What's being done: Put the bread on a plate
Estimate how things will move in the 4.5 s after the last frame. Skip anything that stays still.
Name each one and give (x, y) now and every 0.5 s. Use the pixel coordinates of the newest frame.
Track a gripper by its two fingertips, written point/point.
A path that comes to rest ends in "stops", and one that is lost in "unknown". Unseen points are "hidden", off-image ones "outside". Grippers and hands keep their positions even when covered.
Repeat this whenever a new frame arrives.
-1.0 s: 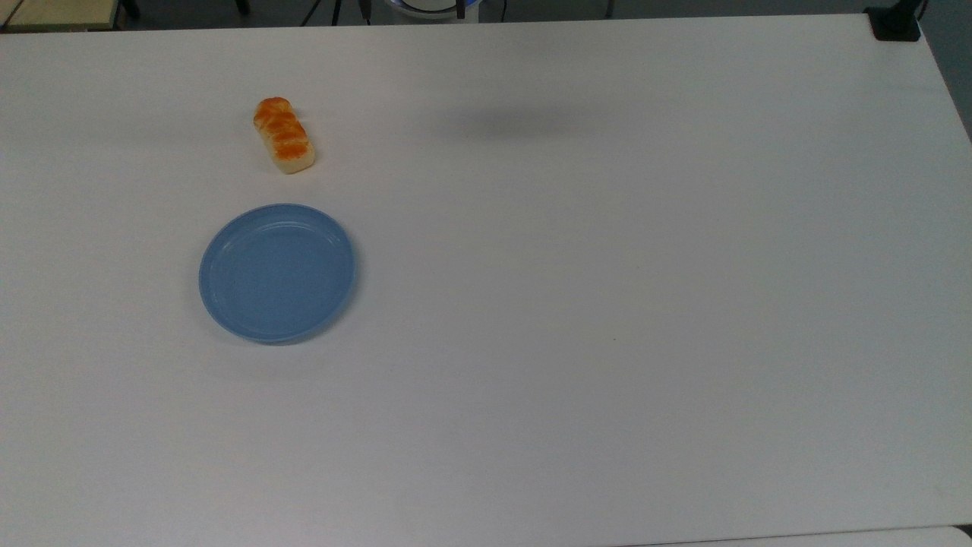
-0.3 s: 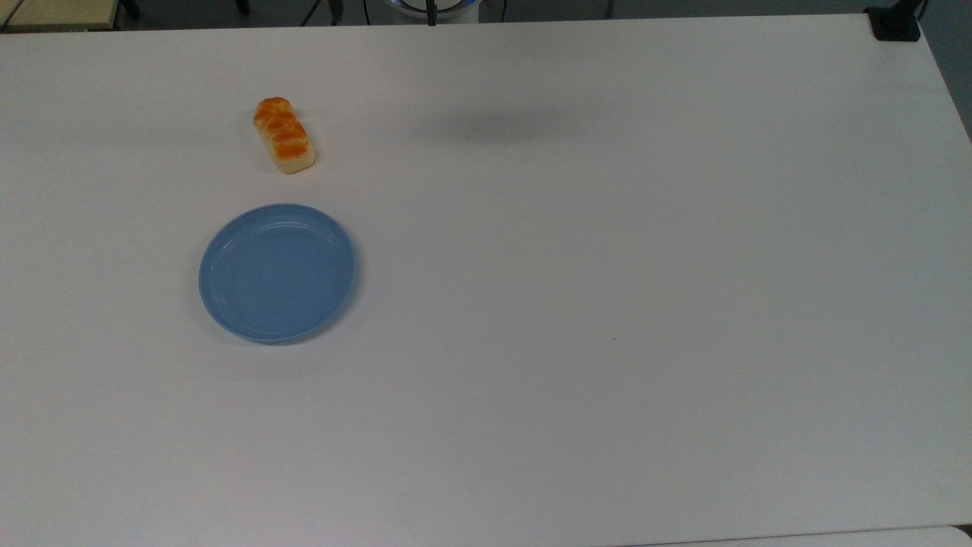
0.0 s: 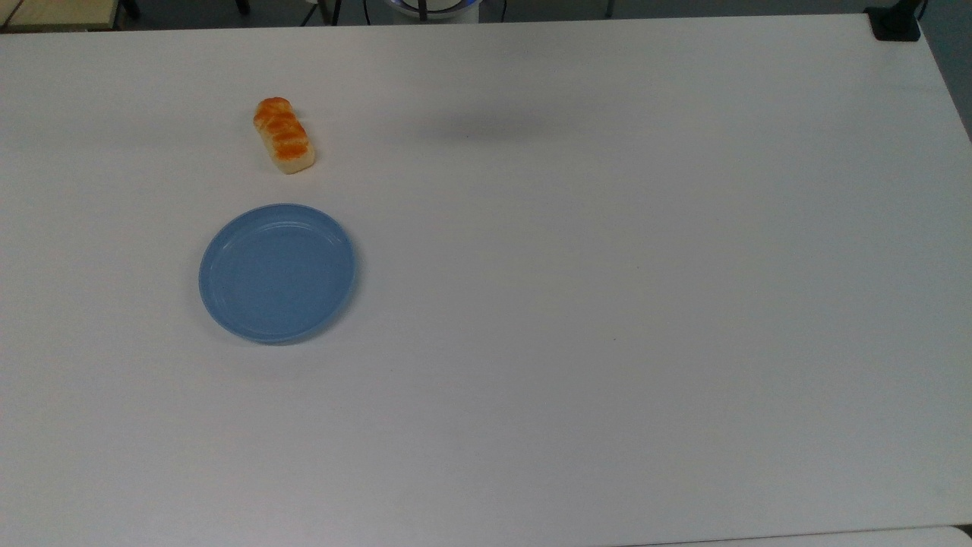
toasted bread roll: (284, 135) (284, 135) (284, 135) (284, 135) (264, 148) (252, 198) (262, 255) (278, 268) stops
gripper: (327, 18)/(413, 14) (232, 63)/(310, 52) (239, 118)/(303, 104) (255, 144)/(310, 127) (244, 139)/(279, 131) (237, 193)/(277, 194) (245, 250)/(288, 255) (260, 257)/(311, 261) (250, 229)/(321, 233) (309, 105)/(394, 114)

